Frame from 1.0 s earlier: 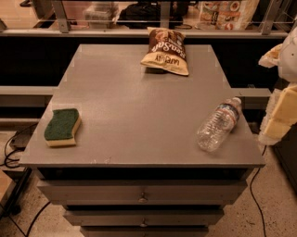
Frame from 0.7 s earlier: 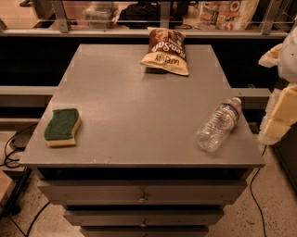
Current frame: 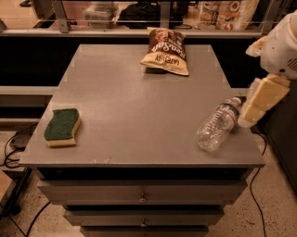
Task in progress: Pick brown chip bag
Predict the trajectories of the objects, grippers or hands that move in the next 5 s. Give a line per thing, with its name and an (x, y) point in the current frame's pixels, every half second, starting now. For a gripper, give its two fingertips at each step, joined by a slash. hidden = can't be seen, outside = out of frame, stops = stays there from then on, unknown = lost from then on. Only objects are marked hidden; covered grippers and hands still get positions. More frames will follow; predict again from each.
brown chip bag: (166, 51) (166, 51) (166, 51) (166, 51) (166, 51) (166, 51) (166, 51) (166, 51) (166, 50) (164, 46) (160, 37)
robot gripper: (242, 124)/(243, 111) (230, 113)/(232, 101) (218, 102)/(220, 92) (194, 88)/(197, 79) (171, 73)/(175, 65) (154, 64)/(158, 56) (150, 61)/(155, 53) (151, 61)/(155, 53) (153, 64)/(156, 56) (153, 59)/(155, 54) (152, 44)/(154, 40)

